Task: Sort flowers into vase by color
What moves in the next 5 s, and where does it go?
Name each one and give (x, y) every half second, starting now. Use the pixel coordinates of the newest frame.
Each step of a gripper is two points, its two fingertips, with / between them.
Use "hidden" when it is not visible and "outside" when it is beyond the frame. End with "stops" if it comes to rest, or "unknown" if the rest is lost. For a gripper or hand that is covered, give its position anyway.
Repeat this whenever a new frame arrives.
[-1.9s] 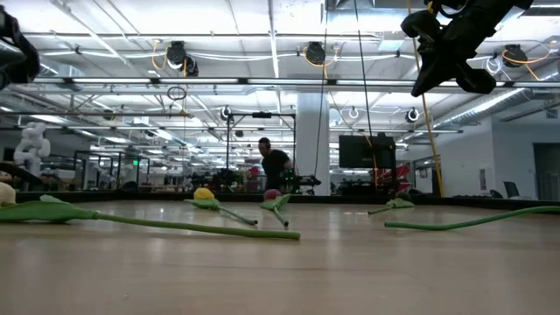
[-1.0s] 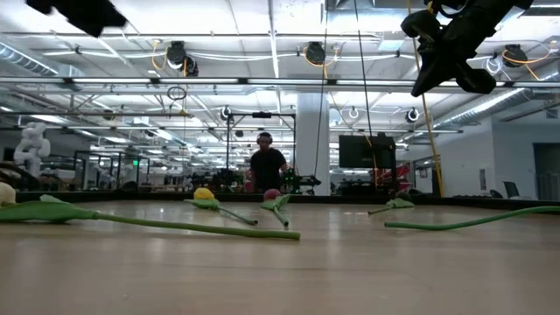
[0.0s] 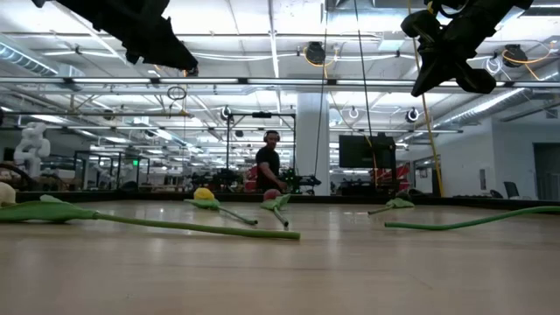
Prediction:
pink tulip with green stem: (275, 204) (275, 204) (275, 204) (275, 204) (275, 204) (275, 204) (273, 205) (274, 165) (277, 97) (251, 38) (242, 26)
robot's left gripper: (191, 66)/(195, 63) (186, 86)/(191, 83) (180, 98)/(185, 96) (178, 103)/(182, 100) (170, 111)/(174, 109) (170, 111)/(174, 109) (170, 111)/(174, 109) (170, 110)/(173, 109) (194, 85)/(196, 81) outside outside
robot's right gripper: (413, 94)/(413, 94) (396, 89)/(396, 89) (343, 38)/(343, 38) (288, 71)/(288, 71) (277, 114)/(281, 116) (264, 151)/(282, 155) (262, 198)/(283, 200) (270, 212)/(275, 212) (266, 89)/(266, 89) outside outside

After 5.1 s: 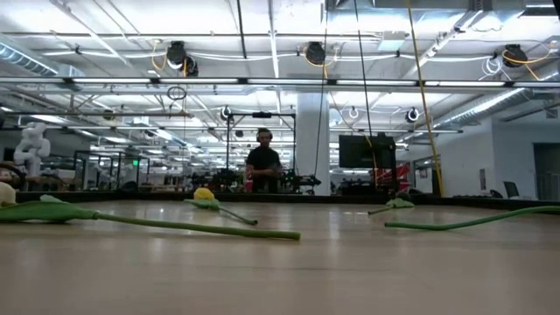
pink tulip with green stem: (241, 26) (227, 31) (226, 32) (226, 32) (227, 33) (225, 33) (205, 35) (127, 21) hidden hidden hidden

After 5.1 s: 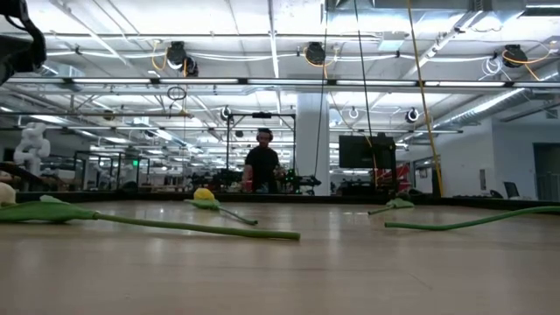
robot's right gripper: outside outside outside (217, 1)/(236, 20) outside/(231, 14) (216, 13)/(236, 32) (211, 16)/(231, 36) (211, 16)/(231, 36) (207, 12)/(227, 32) stops

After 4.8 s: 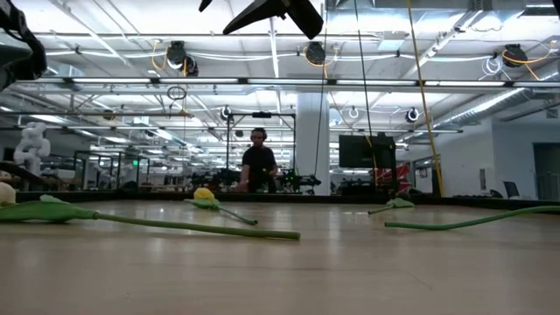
robot's left gripper: outside outside outside outside outside outside outside outside outside outside (166, 18)/outside
robot's right gripper: (205, 9)/(224, 29) (205, 9)/(225, 29) (205, 10)/(225, 30) (205, 10)/(225, 30) (203, 7)/(223, 28) (202, 7)/(222, 28) (203, 7)/(222, 28) (205, 11)/(224, 31) (254, 87)/(272, 96) (334, 128)/(348, 126) (307, 127)/(321, 128)

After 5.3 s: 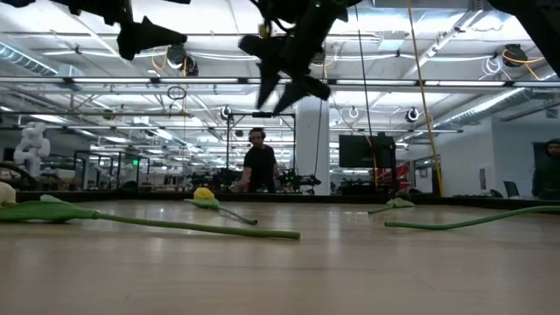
yellow tulip with green stem: (213, 204) (213, 204) (219, 205) (228, 205) hidden hidden hidden hidden hidden hidden hidden
robot's left gripper: (185, 37)/(188, 1) (170, 20)/outside (164, 27)/outside (164, 29)/outside (164, 28)/outside (164, 28)/outside (164, 29)/outside (165, 33)/(164, 2) (166, 41)/(166, 12) stops
robot's right gripper: (257, 105)/(270, 112) (215, 148)/(233, 154) (188, 186)/(214, 191) (216, 209)/(226, 209) (225, 145)/(225, 145) (283, 2)/(283, 2) outside outside outside outside outside

